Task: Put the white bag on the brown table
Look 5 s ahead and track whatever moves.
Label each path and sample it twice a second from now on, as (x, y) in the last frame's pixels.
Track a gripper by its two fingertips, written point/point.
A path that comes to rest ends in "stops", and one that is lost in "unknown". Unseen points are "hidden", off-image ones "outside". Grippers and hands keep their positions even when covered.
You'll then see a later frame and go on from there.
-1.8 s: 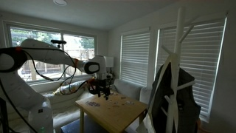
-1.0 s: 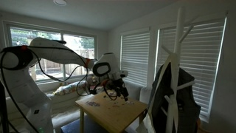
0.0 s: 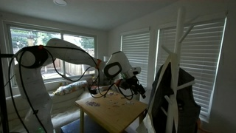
gripper: (145, 98)/(137, 94) (156, 86)/(148, 84) (162, 83)/(154, 81) (164, 83)/(158, 81) (162, 81)/(161, 81) (163, 79)/(163, 78) (164, 74)/(161, 74) (163, 73)/(162, 73) (166, 73)/(161, 72) (165, 74)/(163, 74) (164, 73)/(164, 73)

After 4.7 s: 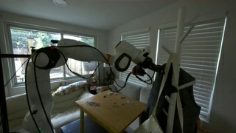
white canvas tote bag: (156, 125) (156, 125) (156, 125) (156, 125) (156, 125) (155, 125) (155, 123) (158, 118) (158, 112) (157, 105) (150, 97)
gripper: (164, 74)/(164, 74) (164, 71)/(164, 71) (167, 72)/(162, 71) (166, 74)/(160, 73) (165, 75)/(163, 75) (164, 75)/(164, 74) (162, 67)/(162, 67) (162, 55)/(162, 55) (161, 46)/(161, 46) (153, 38)/(153, 38) (145, 32)/(145, 32)

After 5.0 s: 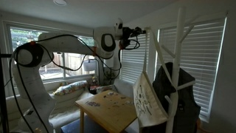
white canvas tote bag: (150, 97) (151, 98) (150, 100) (145, 100) (144, 94) (142, 95) (138, 99) (137, 98) (138, 97) (142, 99) (144, 103)
gripper: (145, 32)/(145, 32) (147, 30)/(147, 31) (147, 27)/(147, 27) (142, 34)/(142, 34) (140, 25)/(140, 26) (142, 16)/(142, 16) (144, 11)/(144, 11) (141, 17)/(141, 18) (134, 30)/(134, 30) (136, 36)/(136, 37) (143, 29)/(142, 29)

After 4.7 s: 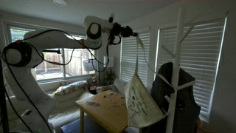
white canvas tote bag: (143, 99) (144, 105) (148, 112) (151, 119) (152, 121) (144, 110) (137, 99) (123, 92) (117, 91) (116, 98) (116, 99)
gripper: (137, 35)/(137, 35) (146, 29)/(146, 30) (159, 36)/(159, 37) (165, 33)/(165, 33) (160, 37)/(160, 38) (144, 29)/(144, 30) (131, 34)/(131, 34) (123, 35)/(123, 35) (128, 45)/(127, 45) (130, 49)/(128, 47) (125, 54)/(122, 50)

